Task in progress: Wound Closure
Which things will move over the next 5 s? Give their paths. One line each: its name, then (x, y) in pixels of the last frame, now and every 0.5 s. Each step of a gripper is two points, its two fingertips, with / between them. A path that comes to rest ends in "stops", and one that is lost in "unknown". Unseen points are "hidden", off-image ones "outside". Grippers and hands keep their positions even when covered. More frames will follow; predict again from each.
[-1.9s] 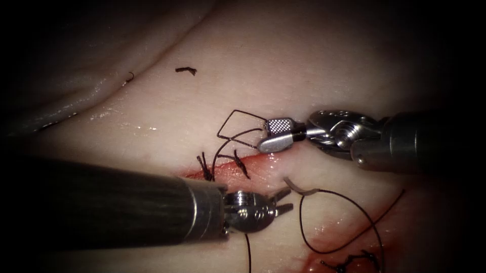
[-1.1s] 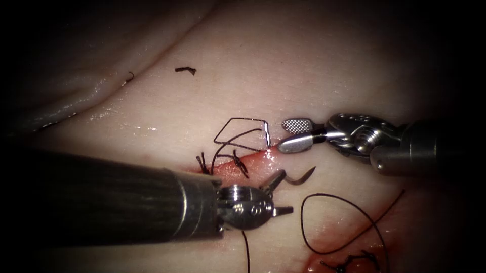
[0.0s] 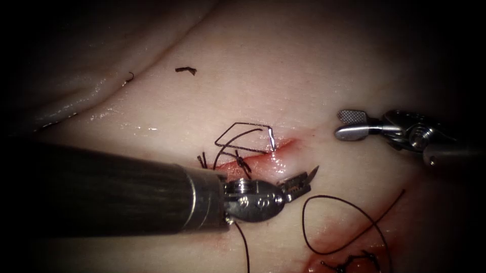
curved suture needle: (287, 165) (291, 203) (294, 249) (287, 249) (259, 242) (189, 206) (158, 176) (144, 162) (146, 163) (153, 165) (152, 165)
black suture thread: (272, 202) (276, 207) (281, 213) (281, 213) (277, 215) (259, 217) (232, 198) (220, 185) (217, 179) (229, 202) (230, 201)
left gripper: (306, 174)/(310, 187) (304, 215)/(308, 224) (302, 263)/(305, 270) outside outside (205, 230)/(216, 249) (176, 194)/(187, 210) (164, 177)/(175, 191) (167, 180)/(177, 194) (174, 183)/(184, 197) (173, 182)/(183, 196)
right gripper: (338, 115)/(334, 133) (318, 133)/(316, 162) (291, 154)/(291, 196) (286, 159)/(286, 196) (267, 174)/(267, 180) outside (289, 174)/(279, 218) (276, 158)/(265, 199) (267, 183)/(265, 192) outside outside

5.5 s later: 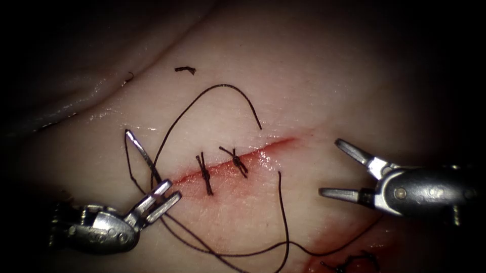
black suture thread: (230, 199) (230, 198) (231, 198) (234, 205) (229, 211) (222, 209) (222, 209) (221, 209) (214, 203) (199, 189) (191, 178)
right gripper: (336, 141)/(319, 192) (313, 154)/(302, 189) (291, 168)/(285, 185) (277, 176)/(275, 184) outside (311, 194)/(304, 243) (296, 174)/(290, 218) (276, 164)/(273, 190) (281, 209)/(280, 216) (298, 255)/(296, 262) outside

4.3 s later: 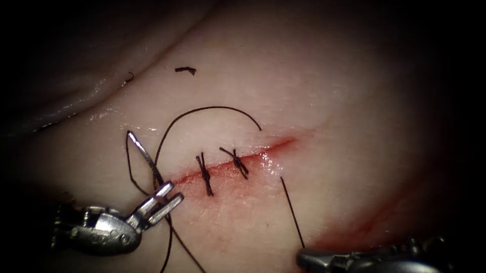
black suture thread: (205, 195) (190, 180) (194, 177) (199, 182) (200, 183) (200, 183) (201, 184) (210, 181) (222, 180) (229, 190) (260, 188)
right gripper: (298, 255)/(296, 262) outside (309, 235)/(307, 268) (368, 198)/(352, 251) (369, 182)/(355, 231) (305, 157)/(291, 200) (281, 163)/(274, 187) (287, 215)/(286, 219) (299, 272)/(298, 272) outside (353, 161)/(349, 207)

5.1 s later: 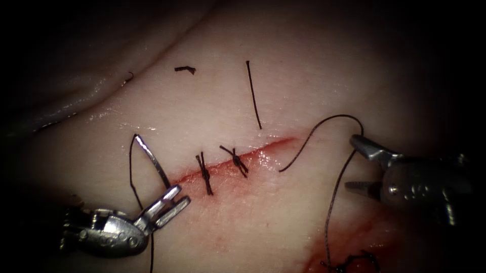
curved suture needle: (159, 168) (153, 167) (134, 144) (146, 140) (156, 144) (156, 157) stops
black suture thread: (258, 187) (262, 197) (260, 195) (260, 195) (257, 196) (248, 197) (246, 197) (246, 197) (246, 197) (246, 197) (240, 196)
left gripper: (181, 187)/(190, 199) (175, 184)/(185, 196) (159, 153)/(169, 165) (174, 146)/(181, 159) (175, 133)/(192, 165) (167, 129)/(211, 204) (283, 160)/(301, 230) (366, 188)/(366, 245) (387, 209)/(384, 256) (407, 229)/(403, 267) (389, 224)/(386, 253)
right gripper: (352, 139)/(345, 186) (395, 140)/(382, 190) (458, 114)/(441, 159) (445, 113)/(427, 158) (434, 112)/(414, 157) (427, 114)/(407, 162) (421, 119)/(402, 166) (419, 121)/(400, 167) (419, 122)/(400, 167) (419, 122)/(400, 167) (391, 129)/(376, 175)

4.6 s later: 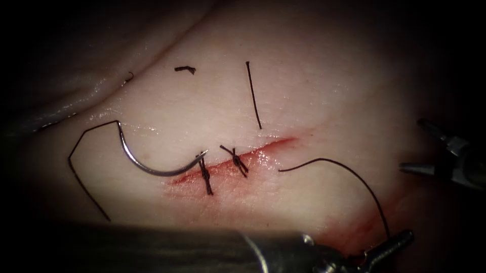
black suture thread: (246, 197) (239, 196) (231, 195) (224, 193) (224, 195) (224, 191) (224, 190) (224, 190) (215, 190) (204, 192) (201, 193)
left gripper: (412, 234)/(406, 269) (384, 221)/(381, 249) (356, 209)/(355, 229) (328, 196)/(330, 209) (331, 198)/(333, 210) (323, 186)/(323, 253) (335, 208)/(334, 247) (336, 215)/(335, 249) (289, 234)/(289, 243) (242, 230)/(244, 240) (229, 247)/(231, 257)
right gripper: (419, 122)/(400, 167) (384, 131)/(370, 177) (348, 140)/(339, 188) (313, 149)/(309, 199) (297, 172)/(296, 180) (293, 146)/(292, 155) (295, 118)/(295, 126) (296, 108)/(296, 115) (300, 120)/(300, 127) (318, 145)/(313, 192) (341, 96)/(339, 114)

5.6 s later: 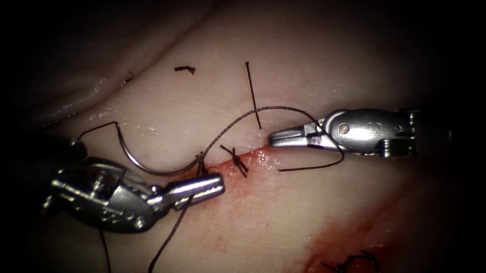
left gripper: (221, 177)/(224, 189) (242, 161)/(244, 171) (264, 158)/(265, 168) (278, 169)/(279, 180) (283, 164)/(284, 175) (284, 116)/(285, 127) (278, 115)/(278, 125) (270, 128)/(270, 136) (262, 141)/(262, 148) (264, 169)/(264, 177) (270, 173)/(270, 182)
right gripper: (269, 136)/(270, 143) (257, 128)/(257, 136) (242, 117)/(242, 126) (234, 93)/(228, 132) (232, 102)/(226, 148) (231, 119)/(229, 165) (232, 123)/(232, 170) (233, 123)/(234, 171) (234, 124)/(235, 172) (241, 111)/(239, 152) (248, 104)/(242, 143)

